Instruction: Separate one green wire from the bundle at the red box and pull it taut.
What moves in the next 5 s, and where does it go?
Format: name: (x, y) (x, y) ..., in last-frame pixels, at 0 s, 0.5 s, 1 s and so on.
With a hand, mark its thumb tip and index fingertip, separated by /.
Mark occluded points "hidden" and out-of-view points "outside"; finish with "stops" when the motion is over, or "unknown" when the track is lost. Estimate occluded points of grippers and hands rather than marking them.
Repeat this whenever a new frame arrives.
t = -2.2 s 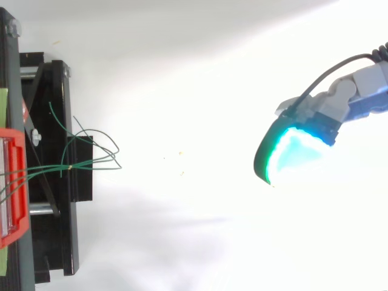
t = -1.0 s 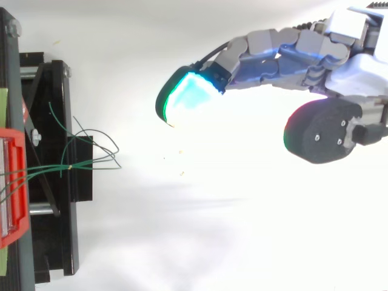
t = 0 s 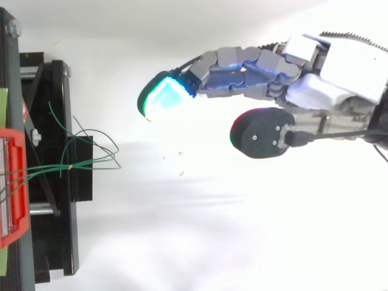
green wire bundle: (70, 164) (70, 164) (70, 164) (71, 166) (71, 167) (71, 167) (72, 163) (72, 159) (72, 157) (73, 165) (75, 178)
robot hand: (231, 135)/(152, 119) (169, 152)/(110, 137) (107, 168)/(67, 154) (92, 189)/(59, 176) (86, 197)/(59, 188) (78, 196)/(58, 190) (76, 187)/(60, 183) (75, 177)/(62, 174) (74, 171)/(64, 168) (74, 184)/(64, 176) (75, 204)/(64, 194)

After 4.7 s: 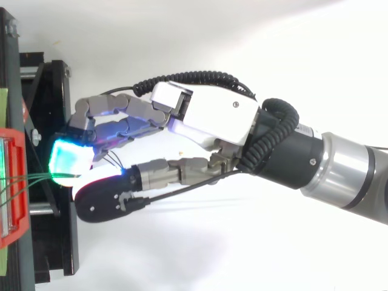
green wire bundle: (74, 171) (76, 183) (79, 190) (81, 194) (82, 197) (81, 197) (81, 196) (82, 197) (83, 198) (85, 199) (89, 191)
robot hand: (74, 193)/(63, 183) (76, 212)/(64, 201) (82, 220)/(71, 209) (84, 225)/(74, 213) (86, 231)/(73, 214) (81, 227)/(70, 213) (76, 221)/(70, 213) (78, 222)/(75, 214) (79, 226)/(75, 219) (81, 230)/(76, 223) (89, 212)/(87, 212)

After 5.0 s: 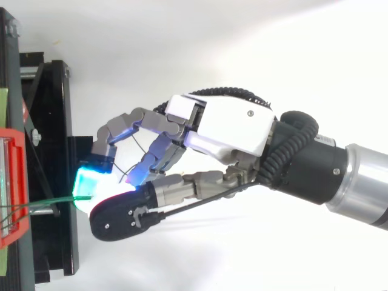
green wire bundle: (89, 191) (90, 182) (93, 192) (94, 203) (98, 210) (96, 209) (93, 210) (95, 211) stops
robot hand: (89, 212)/(87, 212) (88, 196)/(87, 196) (90, 215)/(89, 207) (93, 229)/(90, 221) (101, 241)/(95, 226) (95, 236)/(95, 225) (87, 220)/(92, 224) (93, 230)/(94, 224) (100, 240)/(95, 224) (91, 221)/(95, 224) (93, 228)/(96, 224)

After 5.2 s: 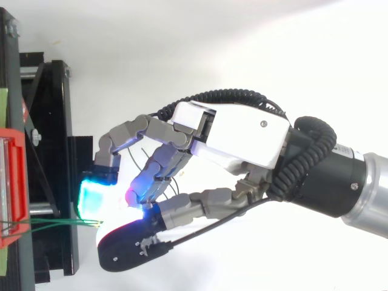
robot hand: (98, 239)/(96, 225) (92, 232)/(95, 224) (85, 212)/(95, 224) (90, 228)/(95, 225) (94, 235)/(94, 225) (97, 239)/(93, 225) (100, 241)/(90, 225) (95, 239)/(91, 226) (101, 244)/(95, 230) (101, 243)/(93, 229) (92, 229)/(91, 223)

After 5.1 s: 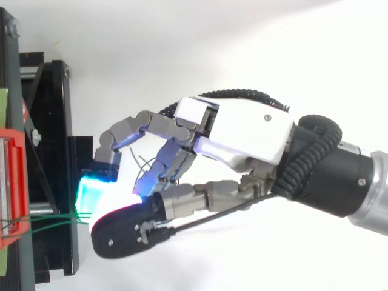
robot hand: (90, 227)/(90, 222) (91, 217)/(98, 218) (93, 222)/(98, 218) (96, 228)/(98, 219) (99, 231)/(99, 219) (96, 225)/(99, 218) (93, 220)/(98, 218) (93, 220)/(99, 219) (95, 225)/(101, 221) (95, 226)/(102, 222) (96, 228)/(101, 222)

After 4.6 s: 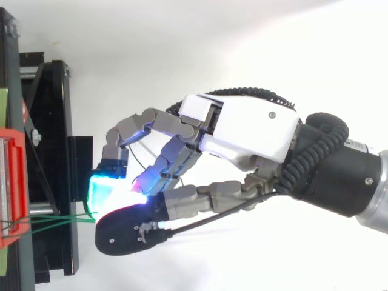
robot hand: (95, 226)/(102, 222) (96, 229)/(101, 222) (115, 221)/(116, 219) (135, 214)/(131, 216) (147, 211)/(140, 215) stops

